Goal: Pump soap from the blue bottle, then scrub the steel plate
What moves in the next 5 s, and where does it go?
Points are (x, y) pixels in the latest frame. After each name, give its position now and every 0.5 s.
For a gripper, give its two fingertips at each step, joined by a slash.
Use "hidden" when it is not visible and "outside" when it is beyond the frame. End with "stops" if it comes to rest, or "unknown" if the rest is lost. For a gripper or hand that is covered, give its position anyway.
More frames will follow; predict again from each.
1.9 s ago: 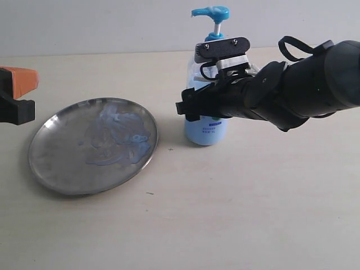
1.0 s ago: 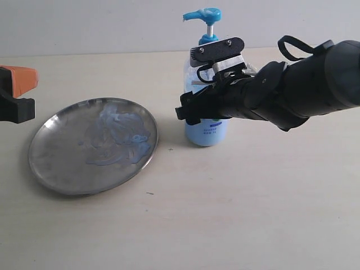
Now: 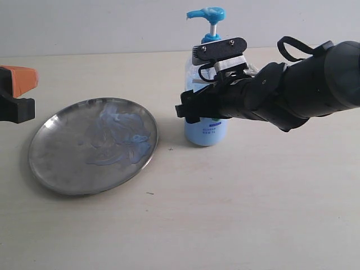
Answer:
blue soap pump bottle: (208, 90) (208, 90) (204, 91) (201, 93) (204, 89) (208, 83) (213, 79) (215, 78) (216, 77) (215, 77) (212, 78)
robot's right gripper: (214, 95)/(254, 89) (214, 95)/(255, 89) (211, 96)/(251, 90) (208, 97)/(248, 89) (211, 98)/(250, 89) (218, 90)/(258, 80) (222, 84)/(263, 78) (222, 83)/(263, 80) (223, 82)/(263, 79) (220, 77)/(264, 76) (217, 82)/(260, 78)

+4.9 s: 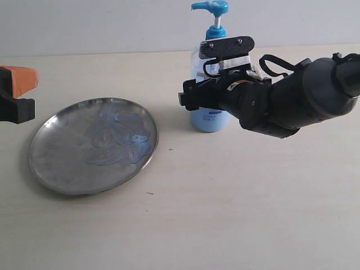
robot's left gripper: (33, 75)/(33, 75) (33, 75)/(33, 75) (32, 74)/(33, 74) (32, 74)/(33, 74) (32, 74)/(33, 74) (34, 77)/(35, 77) (38, 78)/(39, 78) (103, 93)/(104, 93) (136, 99)/(136, 99) (146, 112)/(147, 112) (144, 120)/(144, 120)
robot's right gripper: (218, 82)/(261, 78) (218, 83)/(263, 77) (230, 90)/(275, 81) (231, 83)/(278, 77) (240, 72)/(293, 68) (225, 65)/(277, 60) (239, 42)/(278, 37) (254, 32)/(273, 29) (280, 26)/(282, 25) (280, 21)/(281, 21) (270, 43)/(270, 43)

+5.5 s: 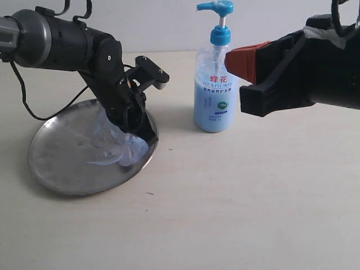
robot's left gripper: (144, 132)/(144, 132) (142, 136)/(142, 137) (143, 139)/(144, 140) (136, 134)/(137, 134) (129, 137)/(129, 137) (143, 146)/(143, 146) (150, 129)/(150, 130) (122, 120)/(123, 120) (115, 127)/(115, 127) (106, 143)/(107, 143) (127, 153)/(127, 153)
robot's right gripper: (259, 50)/(260, 50) (260, 52)/(260, 52) (260, 52)/(260, 52) (260, 52)/(260, 52) (262, 51)/(263, 51) (266, 48)/(267, 48) (267, 47)/(268, 47) (268, 47)/(268, 47) (268, 46)/(268, 46) (268, 46)/(269, 46) (276, 37)/(276, 36)

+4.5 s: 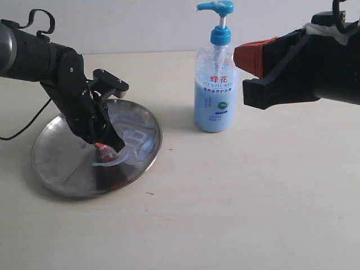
robot's left gripper: (107, 144)/(107, 144) (127, 153)/(127, 153) (143, 157)/(143, 158) (155, 145)/(156, 145) (148, 132)/(148, 132) (124, 121)/(124, 122) (109, 125)/(109, 125) (142, 141)/(142, 141) (148, 152)/(148, 152) (127, 158)/(127, 159) (100, 145)/(101, 145)
robot's right gripper: (268, 46)/(269, 46) (276, 36)/(277, 36) (277, 35)/(277, 35) (277, 35)/(277, 35) (277, 35)/(277, 35) (279, 34)/(279, 34) (282, 32)/(283, 32) stops

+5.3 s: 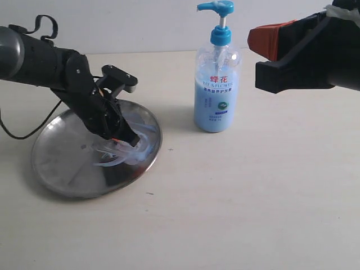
robot's left gripper: (122, 140)/(122, 141) (142, 153)/(142, 153) (134, 168)/(134, 168) (117, 158)/(117, 159) (132, 149)/(132, 149) (144, 164)/(144, 165) (132, 168)/(132, 168) (110, 173)/(110, 173) (103, 156)/(103, 156) (121, 139)/(121, 139) (150, 139)/(150, 139)
robot's right gripper: (284, 31)/(284, 30) (284, 30)/(285, 30) (284, 30)/(285, 30) (284, 30)/(285, 30) (285, 30)/(285, 30) (285, 30)/(285, 30) (285, 30)/(285, 30) (285, 30)/(285, 30) (290, 23)/(290, 23) stops

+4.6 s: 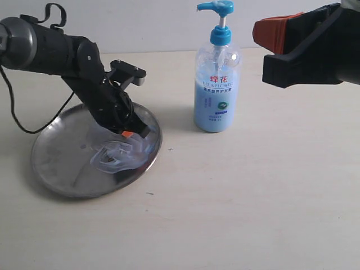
robot's left gripper: (132, 135)/(132, 135) (147, 144)/(148, 144) (135, 149)/(135, 149) (116, 126)/(117, 127) (88, 108)/(89, 108) (61, 55)/(62, 55) outside outside outside outside outside
robot's right gripper: (290, 23)/(290, 23) (290, 23)/(290, 23) (290, 23)/(290, 23) (291, 22)/(292, 22) (347, 33)/(348, 33) (322, 40)/(322, 40) (300, 51)/(300, 51) outside outside stops

